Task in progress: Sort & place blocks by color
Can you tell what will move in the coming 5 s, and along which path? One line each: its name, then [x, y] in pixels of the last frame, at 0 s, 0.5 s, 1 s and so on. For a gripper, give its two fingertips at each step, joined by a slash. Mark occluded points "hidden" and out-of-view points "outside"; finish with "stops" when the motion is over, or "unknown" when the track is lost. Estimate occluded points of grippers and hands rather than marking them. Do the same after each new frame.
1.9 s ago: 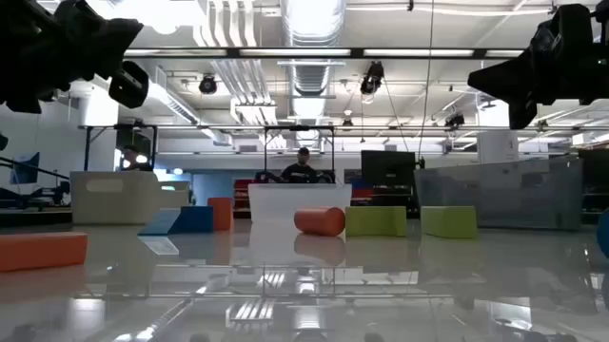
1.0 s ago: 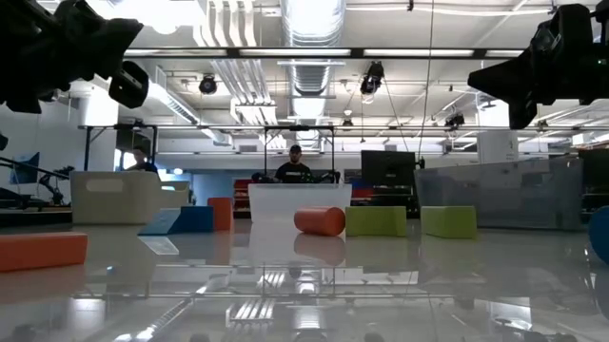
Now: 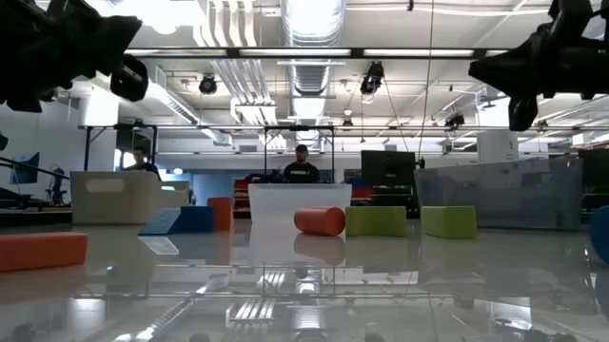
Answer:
robot's left gripper: [145, 30]/[145, 30] outside outside [202, 4]/[202, 4] [223, 56]/[223, 56] [238, 45]/[238, 45] outside outside outside stops
robot's right gripper: [464, 84]/[464, 88] [466, 59]/[465, 63] [469, 43]/[469, 47] [433, 25]/[434, 29] [410, 30]/[412, 33] [370, 27]/[373, 30] [341, 71]/[344, 74] [339, 120]/[343, 123] [337, 142]/[341, 144] [313, 166]/[336, 173] [296, 209]/[329, 215]

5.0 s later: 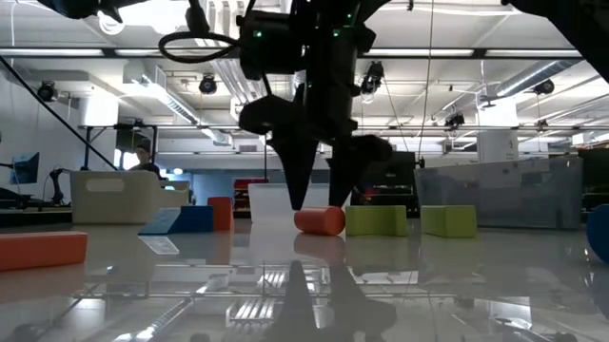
orange cylinder block: [320, 221] [310, 221] [298, 182] [325, 124] [381, 86] [446, 120] [489, 185] [494, 202] [491, 216] stops
robot's left gripper: outside outside outside outside outside outside outside outside [254, 1]/[254, 1] [235, 38]/[235, 38] outside
robot's right gripper: [296, 209]/[329, 215] [290, 221]/[309, 224] [273, 197]/[288, 202] [313, 121]/[323, 127] [363, 76]/[368, 84] [438, 124]/[443, 128] [476, 193]/[480, 194] [479, 208]/[483, 209] [468, 180]/[476, 183] [413, 103]/[422, 113] [397, 85]/[406, 96]

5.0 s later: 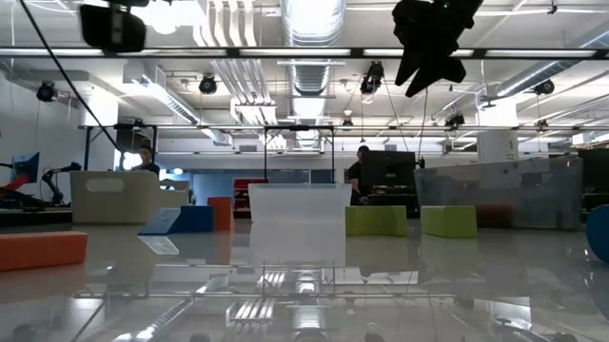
blue block: hidden hidden hidden hidden hidden hidden hidden [37, 165] [107, 149] hidden hidden
robot's left gripper: outside outside outside outside outside outside outside [85, 159]/[87, 150] [161, 146]/[172, 142] [139, 183]/[150, 182] [131, 198]/[148, 198]

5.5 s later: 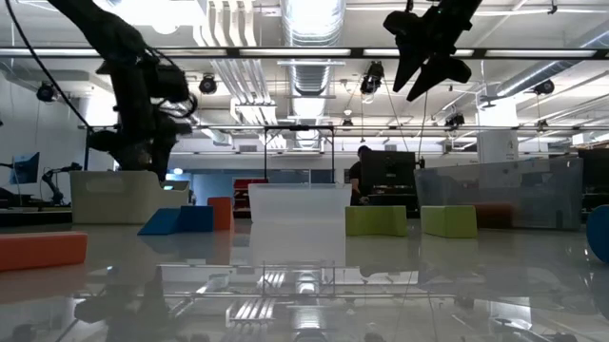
robot's left gripper: [143, 178]/[162, 174] [174, 124]/[190, 111] [213, 107]/[224, 87] [204, 151]/[207, 134] [149, 137]/[136, 110] [30, 95]/outside [37, 140]/[12, 85] [36, 210]/[18, 185] [45, 219]/[36, 200] [53, 240]/[45, 228] [52, 253]/[44, 247]
robot's right gripper: [395, 91]/[407, 100] [389, 88]/[401, 97] [389, 87]/[401, 97] [388, 87]/[401, 97] [389, 87]/[401, 97] [389, 88]/[401, 97] [390, 88]/[399, 96] [395, 75]/[403, 84] [411, 44]/[420, 54] [409, 47]/[419, 56] [407, 51]/[417, 59]

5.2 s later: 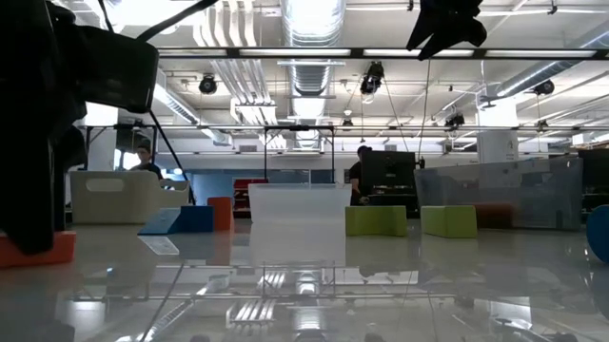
long orange rectangular block: [30, 249] [64, 136] hidden hidden hidden hidden hidden hidden [389, 65] [466, 102] [491, 112]
robot's left gripper: [48, 253]/[43, 252] [92, 160]/[89, 146] outside outside outside outside outside outside outside outside outside
robot's right gripper: [407, 51]/[417, 59] [406, 45]/[415, 56] outside outside outside outside outside outside [388, 86]/[392, 97] [486, 104]/[488, 112] [507, 114]/[507, 121]

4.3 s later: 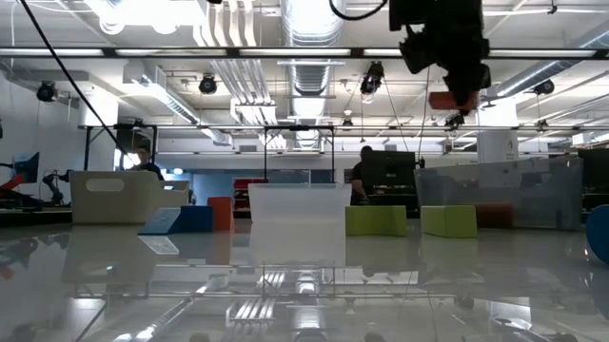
long orange rectangular block: [453, 101] [484, 104] [500, 124] [508, 151] [504, 188] [501, 219] stops
robot's left gripper: outside outside outside outside outside [243, 87]/[253, 74] [250, 106]/[260, 91] [243, 56]/[253, 40] [246, 49]/[255, 31] stops
robot's right gripper: [462, 106]/[465, 114] [498, 109]/[500, 115] [519, 122]/[519, 128] [501, 168]/[503, 170] [467, 162]/[475, 166] [402, 119]/[414, 128] [347, 81]/[362, 99] [335, 98]/[350, 113] [348, 119]/[366, 130] [341, 129]/[368, 142] [346, 139]/[377, 148]

